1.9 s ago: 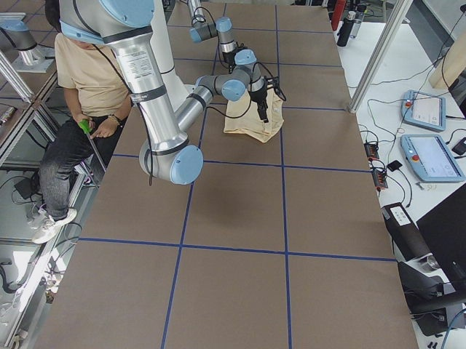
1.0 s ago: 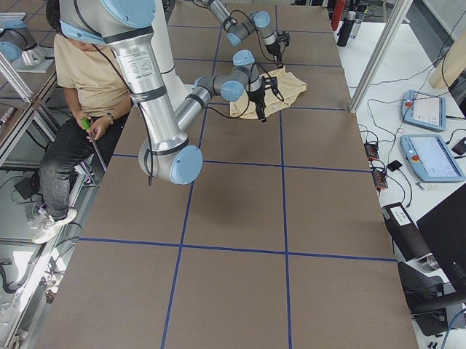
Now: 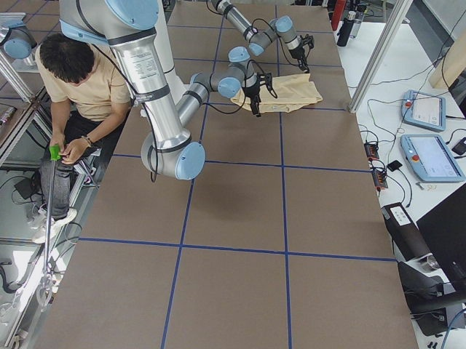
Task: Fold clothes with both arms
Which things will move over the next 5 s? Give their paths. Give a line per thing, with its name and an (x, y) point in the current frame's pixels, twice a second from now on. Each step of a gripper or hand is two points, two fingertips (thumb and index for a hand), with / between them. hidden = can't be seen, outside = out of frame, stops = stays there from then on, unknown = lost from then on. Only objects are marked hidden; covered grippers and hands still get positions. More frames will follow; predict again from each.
pale yellow shirt: (277, 94) (277, 94) (277, 94) (277, 94) (277, 95) (275, 97) (272, 99) (265, 103) stops
green-handled reacher stick: (49, 218) (30, 258) (17, 285) (17, 290) (19, 292) (23, 291) (25, 289) (19, 282) (26, 276) (33, 271) (31, 269)
hand on the left: (61, 151)/(55, 154) (41, 196)/(35, 200) (28, 229)/(21, 233) (26, 238)/(18, 241) (27, 244)/(19, 247) (32, 246)/(25, 248) (36, 245)/(28, 246) (33, 229)/(24, 231) (37, 217)/(28, 219) (41, 205)/(32, 206) (42, 201)/(32, 202)
hand on the right: (64, 152)/(63, 161) (68, 153)/(69, 160) (70, 153)/(73, 160) (70, 153)/(72, 160) (69, 154)/(72, 160) (70, 154)/(72, 160) (71, 155)/(73, 161) (70, 155)/(72, 162) (71, 156)/(73, 163) stops
robot's left gripper: (308, 73)/(307, 75) (303, 63)/(301, 70) (301, 61)/(299, 68) stops
robot's right gripper: (259, 103)/(259, 116) (261, 97)/(258, 108) (261, 102)/(259, 109) (260, 106)/(259, 112) (259, 108)/(258, 113) (258, 111)/(258, 111) (248, 114)/(248, 114) (240, 115)/(240, 115) (241, 116)/(241, 116) (243, 118)/(243, 118) (241, 113)/(242, 118)

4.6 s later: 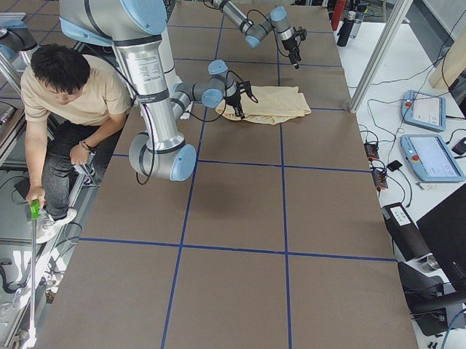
green-handled reacher stick: (34, 270) (31, 269) (29, 268) (26, 267) (23, 266) (20, 265) (22, 263) (30, 261) (38, 258) (38, 263) (38, 263)
robot's right gripper: (243, 118)/(243, 118) (241, 111)/(242, 118) (233, 103)/(235, 113) (227, 105)/(231, 111) (228, 104)/(231, 110) (227, 108)/(230, 112) (229, 110)/(229, 110) (228, 119)/(228, 119) (219, 119)/(220, 123) (233, 110)/(235, 119) (248, 105)/(251, 116)

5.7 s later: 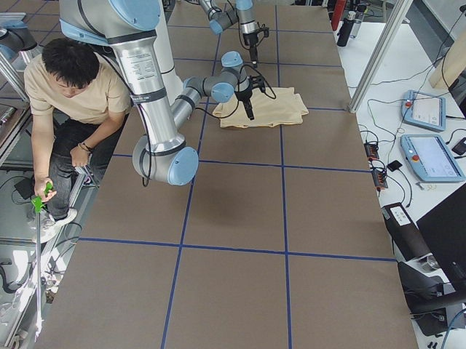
green-handled reacher stick: (38, 258) (41, 262) (44, 265) (41, 265) (40, 264) (41, 262) (41, 262) (43, 264) (46, 268) (41, 262) (38, 262)
hand on the left: (44, 198)/(36, 199) (48, 199)/(40, 201) (52, 200)/(44, 202) (50, 200)/(40, 202) (48, 200)/(39, 201) (49, 199)/(40, 200) (51, 200)/(41, 201) (52, 199)/(43, 202) (54, 197)/(45, 202) (50, 198)/(42, 200) (42, 200)/(37, 200)
robot's left gripper: (257, 65)/(256, 70) (229, 81)/(229, 86) (220, 87)/(221, 91) (222, 88)/(222, 91) (223, 89)/(224, 93) stops
robot's right gripper: (249, 107)/(252, 119) (249, 106)/(252, 119) (249, 106)/(252, 119) (249, 106)/(252, 119) (249, 107)/(251, 119) (248, 107)/(251, 120) (248, 107)/(251, 120) (248, 107)/(251, 120) (247, 109)/(248, 122) (239, 110)/(236, 121) (231, 111)/(228, 120)

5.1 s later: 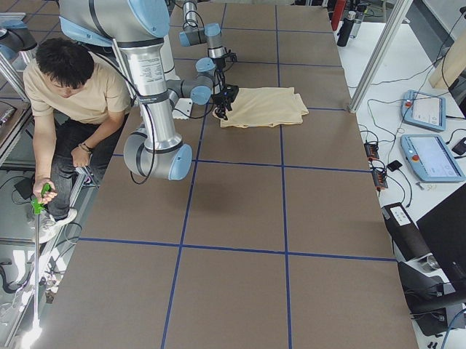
pale yellow shirt: (261, 108) (261, 108) (261, 108) (261, 107) (262, 107) (262, 106) (258, 104) (251, 103) (247, 103) (251, 104) (256, 106)
green-handled reacher stick: (37, 262) (39, 262) (40, 263) (41, 264) (42, 264) (44, 264) (47, 258) (51, 246) (54, 237) (56, 237) (58, 236)
hand on the left: (41, 200)/(36, 200) (44, 201)/(38, 201) (48, 201)/(39, 201) (50, 201)/(40, 201) (52, 201)/(42, 201) (54, 201)/(44, 201) (55, 199)/(46, 200) (56, 196)/(47, 197) (57, 194)/(48, 195) (59, 194)/(49, 195) (61, 194)/(51, 195)
robot's left gripper: (223, 92)/(224, 93) (224, 92)/(224, 92) (224, 92)/(224, 92) (224, 92)/(224, 92) (224, 92)/(224, 93) (224, 92)/(224, 92) (221, 82)/(221, 82) (215, 68)/(215, 68) (227, 72)/(227, 72) (247, 70)/(247, 70) (264, 76)/(264, 76)
robot's right gripper: (230, 111)/(226, 120) (229, 114)/(225, 122) (229, 115)/(225, 122) (230, 115)/(227, 120) (229, 116)/(229, 116) (230, 112)/(229, 113) (221, 105)/(220, 105) (209, 95)/(209, 95) (226, 95)/(226, 95) (247, 96)/(247, 96) (262, 101)/(262, 101)

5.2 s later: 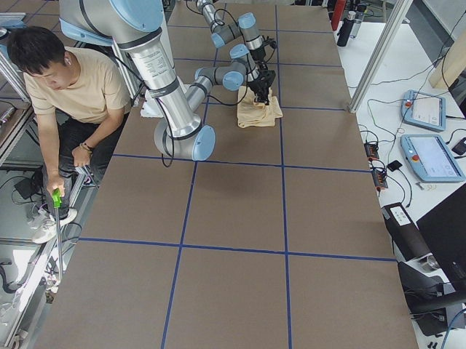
robot's left gripper: (267, 81)/(267, 81) (269, 82)/(270, 83) (273, 70)/(273, 75) (274, 66)/(273, 72) (274, 65)/(274, 72) (274, 65)/(273, 72) (274, 65)/(273, 71) (272, 58)/(270, 64) (264, 31)/(260, 38) (270, 0)/(264, 9) outside
robot's right gripper: (268, 105)/(268, 105) (275, 105)/(274, 107) (273, 90)/(270, 101) (259, 94)/(257, 105) (263, 103)/(262, 105) (283, 106)/(282, 107) (293, 105)/(292, 109) (292, 100)/(291, 112) (275, 114)/(277, 128) (266, 155)/(272, 173) (237, 211)/(240, 236)

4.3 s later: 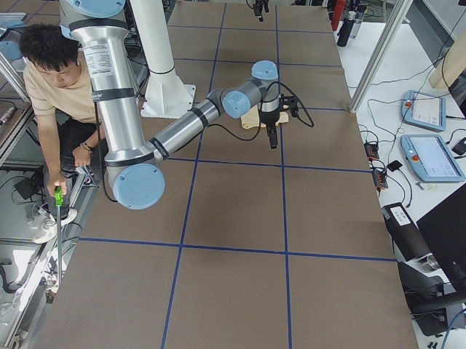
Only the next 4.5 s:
green-handled reacher stick: (59, 236) (60, 235) (62, 234) (68, 225) (71, 220) (71, 218) (72, 218) (69, 223) (66, 228) (63, 233)
robot's left gripper: (267, 14)/(262, 23) outside outside outside outside stops
robot's right gripper: (270, 133)/(274, 149) (253, 186)/(259, 208) (225, 227)/(225, 254) (227, 225)/(226, 251) (232, 218)/(233, 243) stops

